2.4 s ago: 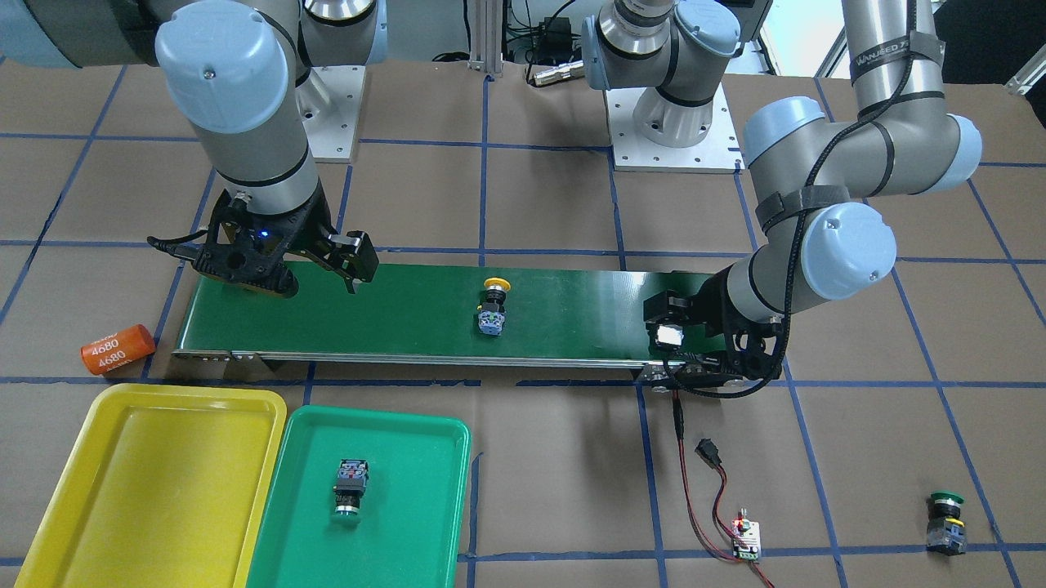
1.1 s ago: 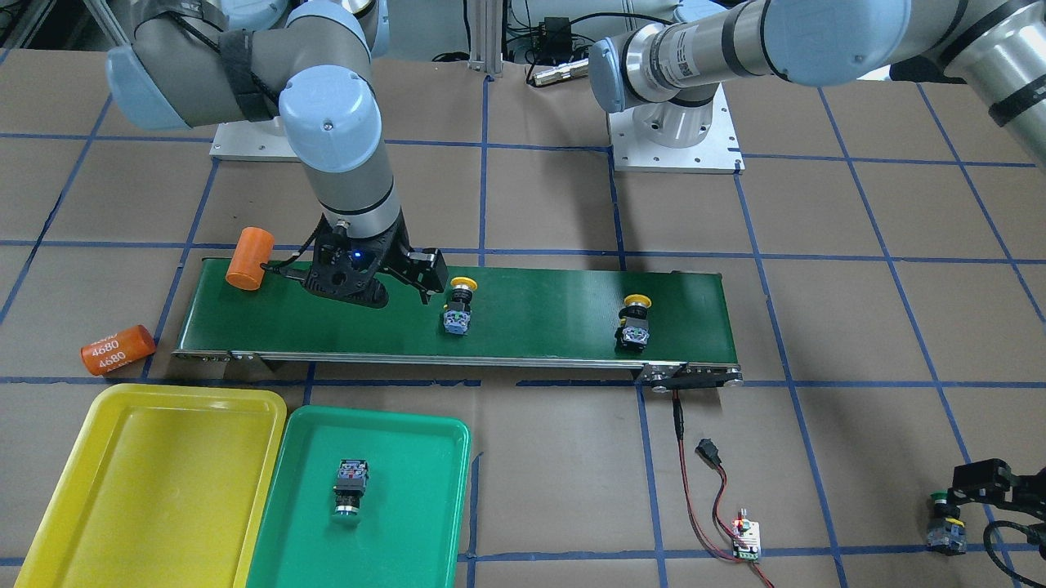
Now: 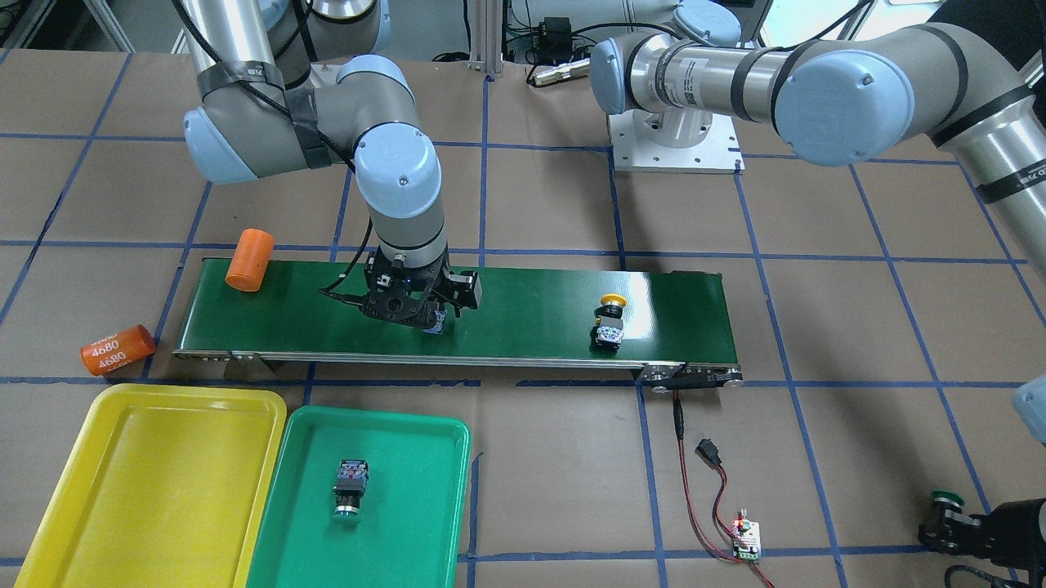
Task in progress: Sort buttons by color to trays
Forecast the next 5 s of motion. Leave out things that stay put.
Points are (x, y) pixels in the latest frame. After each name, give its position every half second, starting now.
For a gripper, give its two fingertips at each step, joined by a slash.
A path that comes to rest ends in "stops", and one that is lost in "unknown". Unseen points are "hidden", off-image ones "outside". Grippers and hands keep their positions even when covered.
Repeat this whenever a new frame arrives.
yellow-capped push button: (431, 307) (397, 316) (362, 325) (308, 347) (209, 399) (111, 451) (116, 466) (137, 477) stops
yellow-capped push button: (608, 322) (598, 322) (587, 322) (577, 322) (564, 321) (552, 320) (539, 320) (526, 320) (514, 320) (502, 319) (490, 319)
green-capped push button: (945, 523) (869, 448) (793, 373) (740, 320) hidden hidden hidden (636, 307) (624, 307) (612, 307) (600, 307)
plain orange cylinder: (248, 260) (245, 260) (241, 260) (236, 261) (226, 263) (217, 266) (210, 272) (203, 279) (180, 287) (158, 295) (136, 302)
robot's left gripper: (952, 548)/(917, 532) (890, 483)/(869, 474) (760, 379)/(739, 366) (703, 340)/(688, 322) (681, 346)/(669, 326) (665, 332)/(654, 311) (688, 347)/(652, 293) (723, 294)/(654, 258) (758, 255)/(676, 247) (766, 256)/(683, 253) (769, 252)/(686, 252)
robot's right gripper: (454, 312)/(397, 300) (436, 312)/(409, 306) (411, 316)/(385, 309) (276, 373)/(248, 363) (160, 427)/(127, 420) (118, 456)/(85, 448) (135, 459)/(67, 444) (122, 407)/(45, 390) (143, 253)/(63, 233) (221, 235)/(143, 220) (274, 245)/(200, 228)

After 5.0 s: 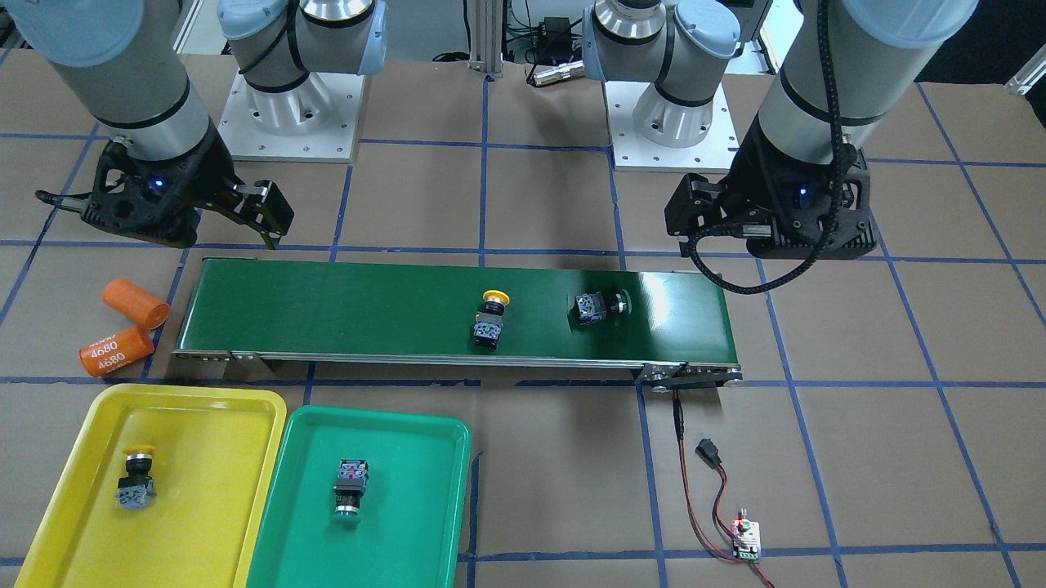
yellow-capped push button: (490, 319) (480, 319) (469, 319) (454, 318) (439, 317) (429, 317) (392, 330) (303, 369) (214, 409) (185, 435) (191, 453)
green-capped push button: (600, 307) (590, 307) (580, 307) (566, 306) (552, 305) (541, 305) (531, 305) (519, 305) (508, 305) (496, 305) (484, 305)
robot's right gripper: (273, 244)/(199, 228) (325, 263)/(255, 247) (383, 289)/(317, 274) (416, 303)/(353, 289) (438, 317)/(377, 305) (445, 322)/(385, 311) (424, 316)/(391, 309) (376, 331)/(349, 324) (230, 401)/(200, 393) (173, 443)/(142, 436) (201, 453)/(163, 445)

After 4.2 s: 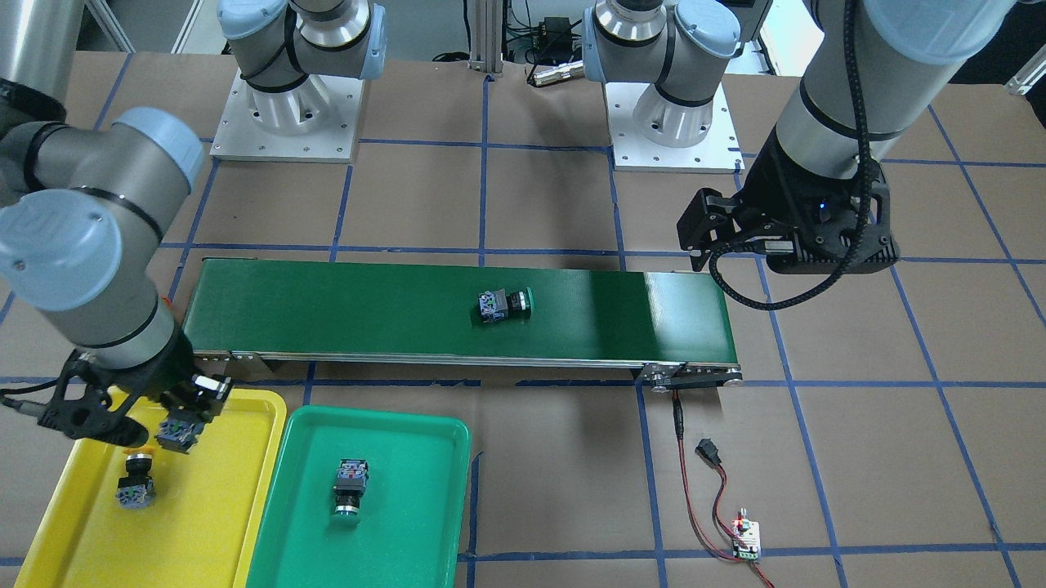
yellow-capped push button: (181, 423) (187, 441) (194, 459) (199, 477) stops
green-capped push button: (503, 305) (492, 305) (480, 304) (469, 304) (460, 304) (449, 304) (436, 303) (424, 302) (413, 301) (402, 301) (392, 301)
robot's right gripper: (191, 426)/(160, 418) (181, 448)/(151, 441) (199, 455)/(148, 446) (147, 434)/(76, 417) (142, 352)/(98, 307) (189, 259)/(177, 204) (265, 255)/(255, 200) (329, 287)/(319, 232) (363, 317)/(355, 263) (368, 324)/(362, 270) (372, 327)/(366, 273)

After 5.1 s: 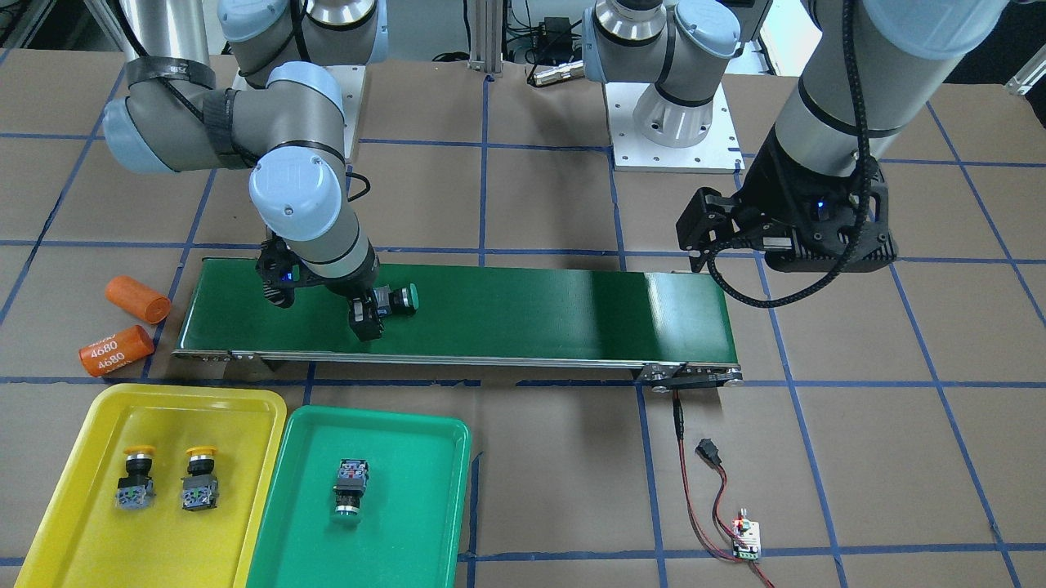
green-capped push button: (389, 301) (378, 301) (357, 309) (319, 333) hidden hidden hidden hidden (307, 479) stops
robot's right gripper: (374, 327)/(367, 274) (377, 321)/(370, 274) (359, 316)/(353, 291) (320, 352)/(302, 330) (325, 415)/(297, 401) (328, 445)/(297, 440) (314, 463)/(268, 460) (320, 435)/(246, 430) (313, 322)/(233, 317) (284, 195)/(202, 189) (275, 179)/(196, 172)

